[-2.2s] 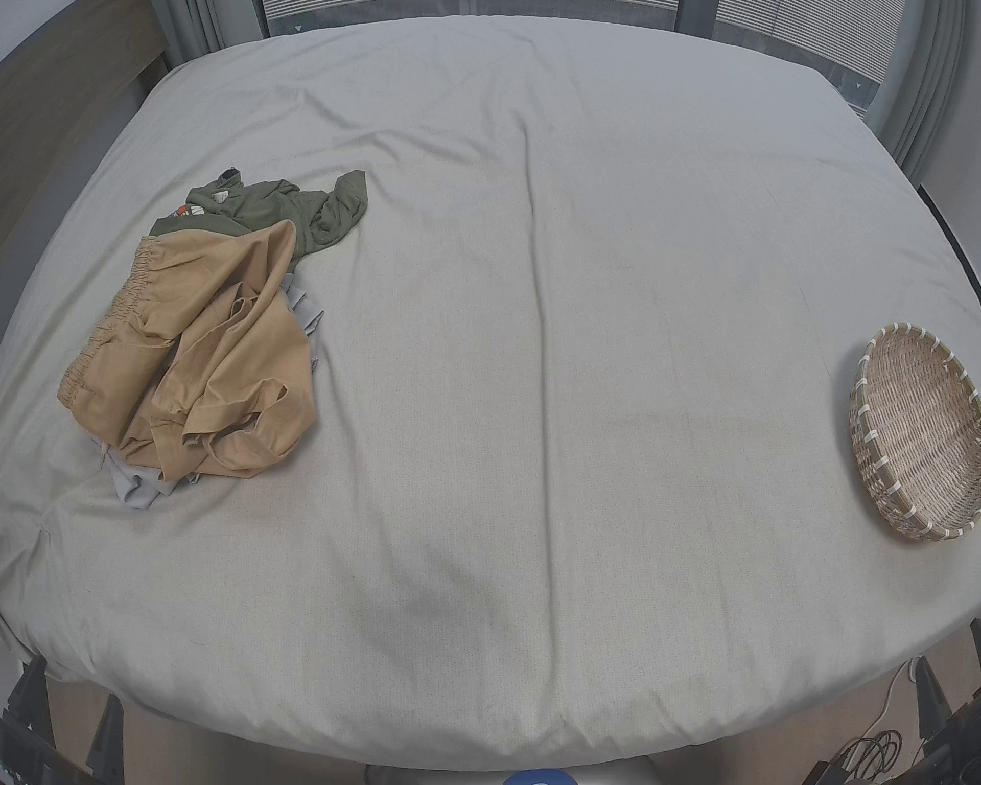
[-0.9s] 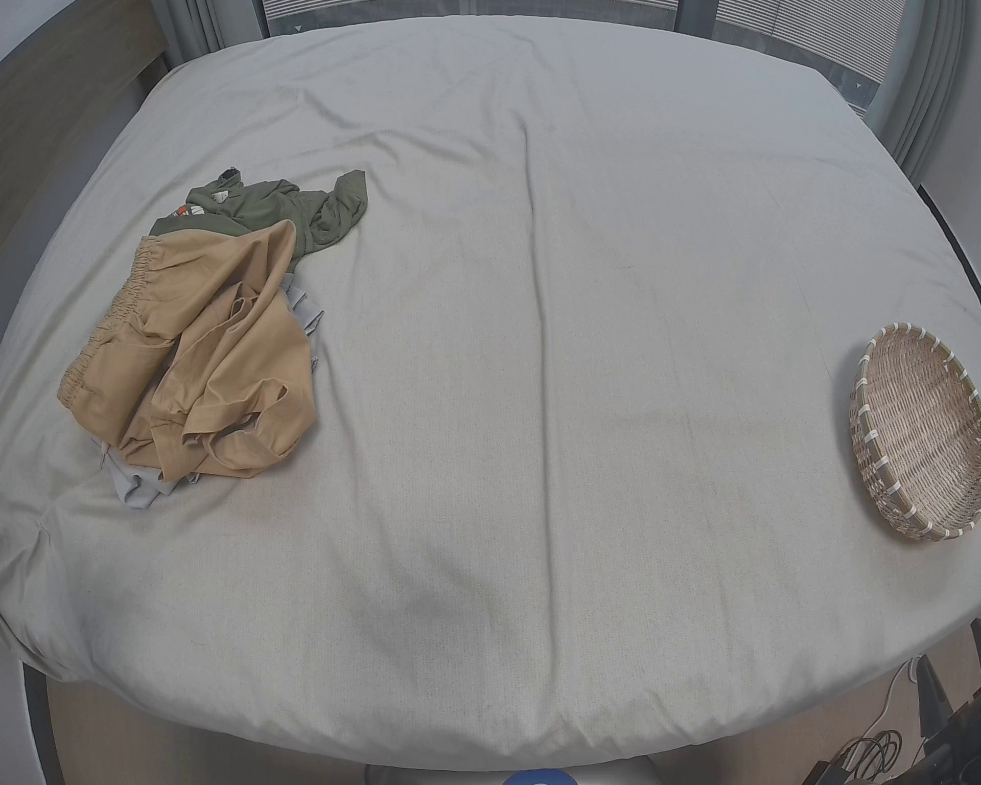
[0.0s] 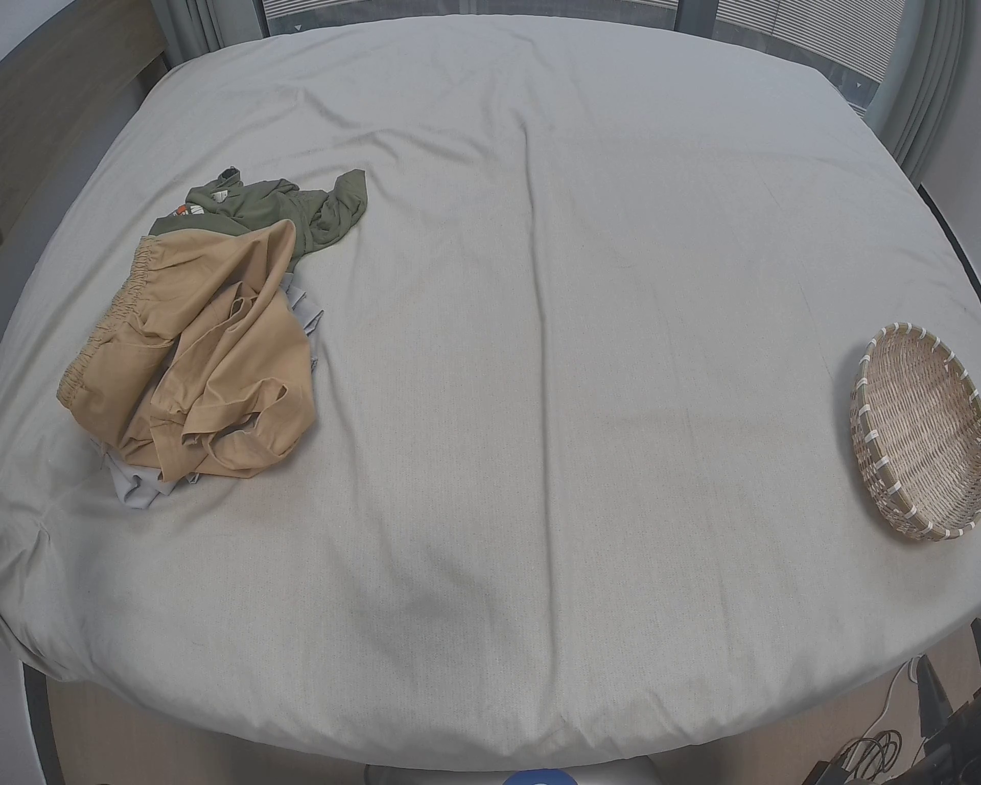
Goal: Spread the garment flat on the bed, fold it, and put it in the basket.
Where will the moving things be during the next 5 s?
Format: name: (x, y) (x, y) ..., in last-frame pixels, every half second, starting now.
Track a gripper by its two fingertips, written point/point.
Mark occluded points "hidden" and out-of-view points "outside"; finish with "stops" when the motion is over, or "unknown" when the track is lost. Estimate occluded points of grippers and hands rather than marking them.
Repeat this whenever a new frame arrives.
robot's left gripper: outside (3, 309)/(49, 254) (35, 324)/(76, 276) (48, 337)/(87, 294) (75, 334)/(114, 291) (115, 332)/(117, 329) (111, 321)/(112, 317) (101, 362)/(106, 354) (100, 368)/(128, 317) (133, 371)/(158, 320) (156, 372)/(185, 329)

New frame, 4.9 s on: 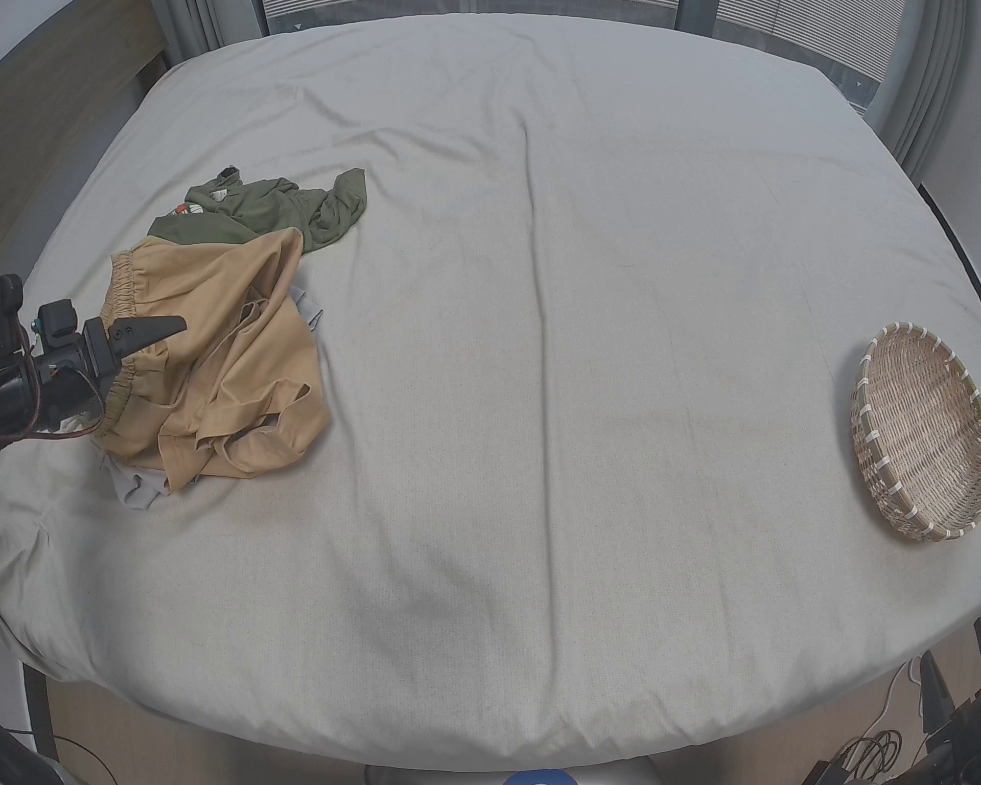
tan drawstring shorts: (207, 356) (208, 356) (208, 356) (200, 341) (215, 276) (293, 224) (365, 218) (395, 222) (401, 222) (418, 220) (437, 220)
robot's left gripper: (152, 366)/(179, 322) (155, 378)/(176, 355) (141, 323)/(143, 322) (112, 241)/(113, 238) (124, 62)/(124, 57) outside outside outside outside outside outside
robot's right gripper: (931, 648)/(979, 618) (931, 648)/(979, 618) (931, 648)/(979, 618) (930, 649)/(979, 618) (930, 649)/(979, 618) (930, 649)/(979, 618) (929, 650)/(979, 618) (959, 633)/outside outside (851, 379)/(818, 414) (760, 423)/(747, 457)

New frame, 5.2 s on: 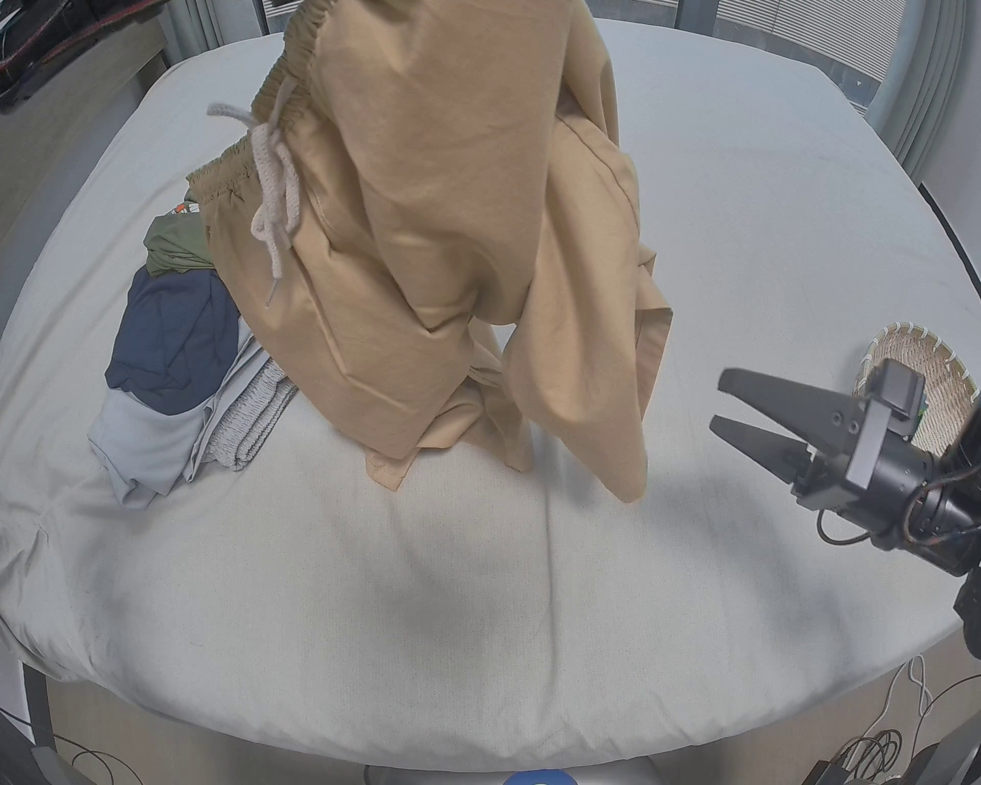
tan drawstring shorts: (444, 219) (426, 218) (429, 215) (450, 249) (466, 281) (460, 305) (458, 320) (458, 324) (455, 327) (466, 337) (494, 362)
robot's left gripper: outside outside outside outside outside (347, 58)/(348, 51) (358, 74)/(360, 67) (359, 83)/(361, 76) (357, 87)/(359, 80) (348, 113)/(350, 106) (310, 242)/(313, 237)
robot's right gripper: (725, 372)/(716, 417) (663, 247)/(651, 320) (638, 204)/(633, 257) (657, 254)/(657, 258) (779, 343)/(778, 345) (776, 396)/(769, 413) (672, 467)/(672, 497) (581, 493)/(607, 509) (570, 470)/(589, 482) (623, 475)/(624, 476) (781, 415)/(780, 417)

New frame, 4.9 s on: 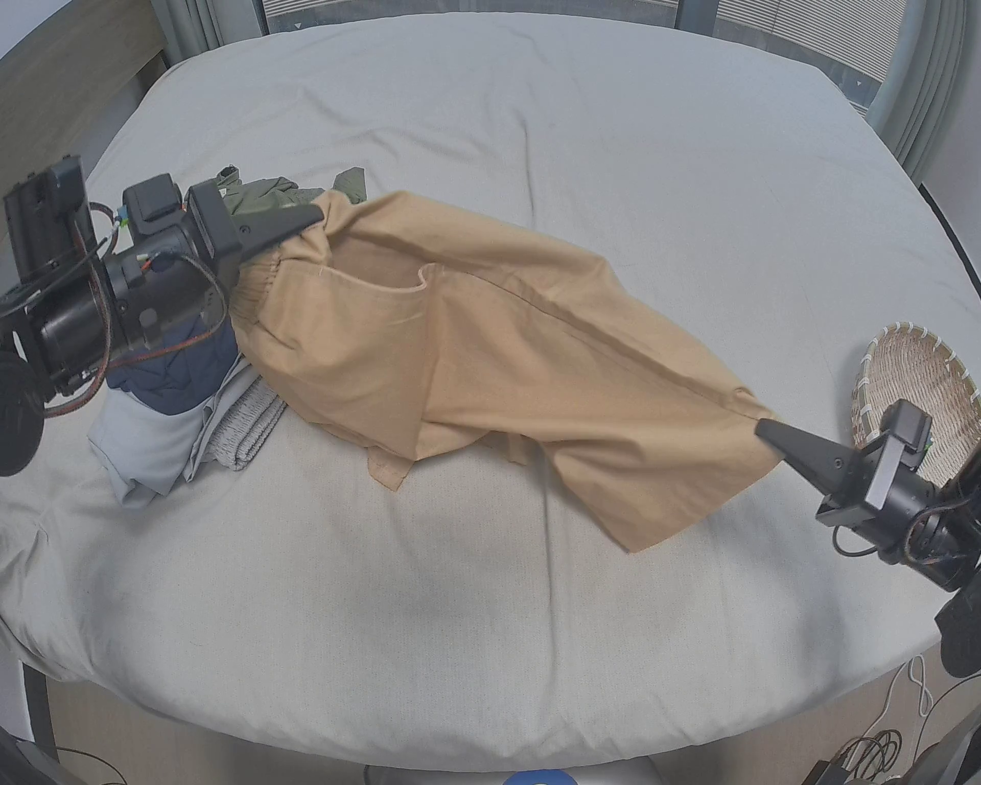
tan drawstring shorts: (491, 357) (509, 380) (509, 375) (509, 370) (509, 365) (536, 266) (564, 198) (578, 193) (544, 236) (500, 291) (495, 305)
robot's left gripper: (313, 216)/(316, 211) (316, 268)/(318, 264) (327, 271)/(329, 267) (328, 271)/(330, 267) (317, 232)/(319, 227) (329, 95)/(331, 89) outside outside outside (136, 148)/(133, 140) (182, 157)/(182, 152)
robot's right gripper: (763, 423)/(762, 424) (756, 397)/(749, 414) (718, 396)/(703, 433) (697, 410)/(696, 419) (731, 381)/(730, 383) (868, 200)/(867, 204) (959, 37)/(959, 41) outside outside (958, 173)/(956, 177) (889, 175)/(887, 179)

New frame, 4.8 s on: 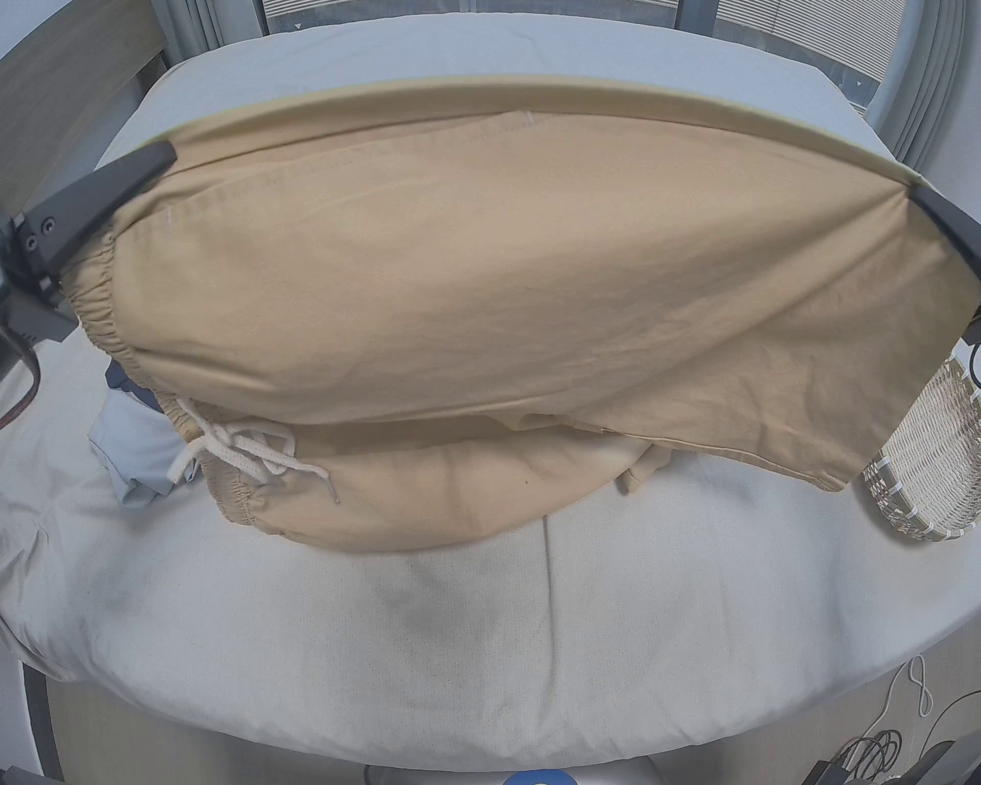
tan drawstring shorts: (491, 307) (503, 304) (513, 283) (513, 276) (512, 293) (503, 315) (495, 337) stops
robot's left gripper: (161, 148)/(160, 142) (226, 123)/(227, 118) (282, 100)/(284, 96) (324, 74)/(326, 70) (338, 123)/(379, 77) (330, 152)/(372, 107) (266, 219)/(305, 174) (227, 278)/(258, 230) (214, 291)/(235, 244) stops
robot's right gripper: (914, 182)/(912, 186) (856, 154)/(855, 158) (808, 108)/(808, 111) (760, 101)/(760, 103) (751, 100)/(757, 140) (772, 120)/(778, 162) (783, 147)/(784, 192) (750, 295)/(754, 334) (691, 488)/(709, 503) (640, 491)/(668, 506) (618, 465)/(646, 484)

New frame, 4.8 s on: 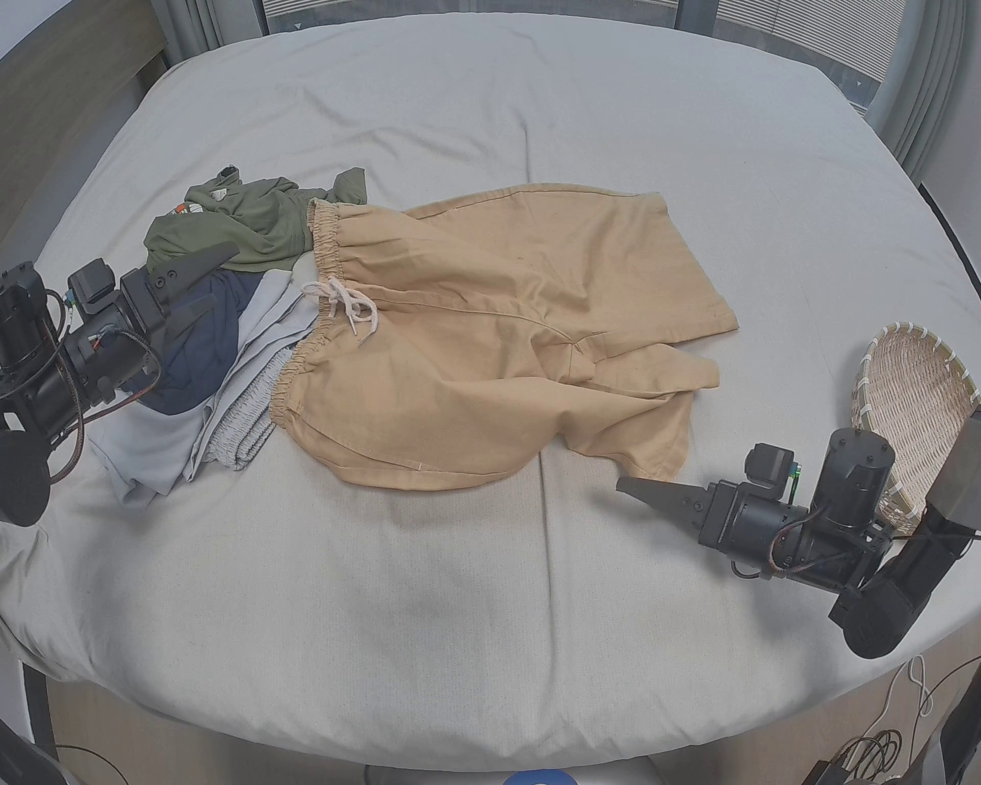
robot's left gripper: (209, 294)/(229, 246) (207, 300)/(227, 252) (207, 306)/(228, 258) (208, 312)/(229, 264) (219, 358)/(240, 313) (219, 358)/(240, 313) (219, 358)/(240, 312) (223, 372)/(245, 327) (242, 404)/(268, 367) (269, 431)/(298, 399) (286, 421)/(317, 390)
robot's right gripper: (621, 479)/(651, 496) (636, 445)/(659, 469) (645, 454)/(666, 478) (651, 476)/(652, 477) (651, 484)/(653, 486) (637, 477)/(663, 500) (643, 466)/(669, 487) (657, 478)/(659, 479) stops

